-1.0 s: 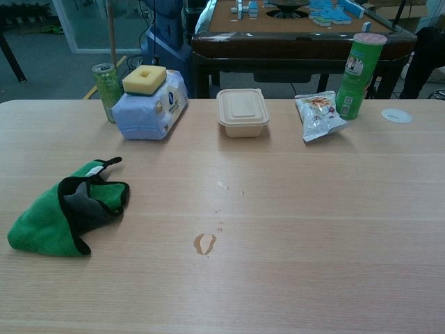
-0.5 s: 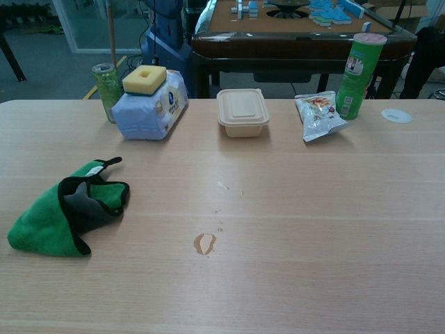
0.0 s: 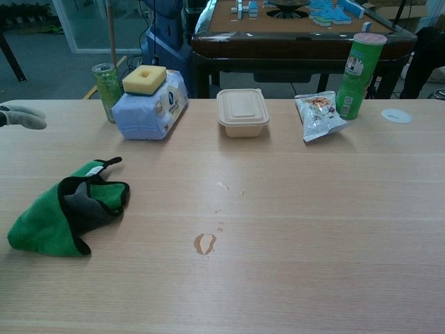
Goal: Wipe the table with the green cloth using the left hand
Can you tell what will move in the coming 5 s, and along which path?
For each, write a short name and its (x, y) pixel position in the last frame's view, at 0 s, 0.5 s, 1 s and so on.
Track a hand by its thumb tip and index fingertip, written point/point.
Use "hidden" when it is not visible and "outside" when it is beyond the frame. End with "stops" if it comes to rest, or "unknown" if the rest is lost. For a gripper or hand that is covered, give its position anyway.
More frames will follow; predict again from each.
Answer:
green cloth: (69, 212) (69, 212) (69, 211) (71, 211) (103, 201) (165, 227) (196, 262) (192, 228) (197, 237) (213, 295) (220, 283)
left robot hand: (0, 188)/(45, 126) (42, 209)/(92, 151) (60, 212)/(102, 164) (77, 212)/(91, 192) (113, 193)/(115, 169) (171, 211)/(170, 184) (203, 249)/(204, 222) (193, 213)/(192, 190) (203, 228)/(202, 204) (228, 302)/(231, 271) (229, 281)/(230, 253)

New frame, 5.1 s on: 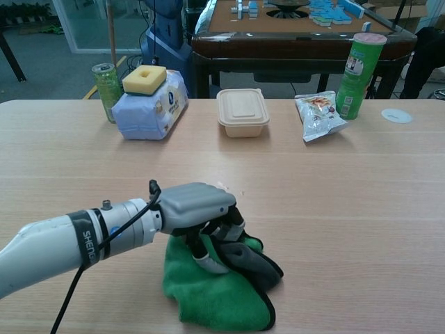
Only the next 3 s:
green cloth: (221, 277) (191, 205) (154, 156) (147, 155) (147, 166) stops
left robot hand: (228, 271)/(228, 245) (188, 190)/(184, 169) (156, 139)/(149, 118) (145, 134)/(143, 102) (117, 137)/(127, 78) (45, 141)/(55, 71) outside

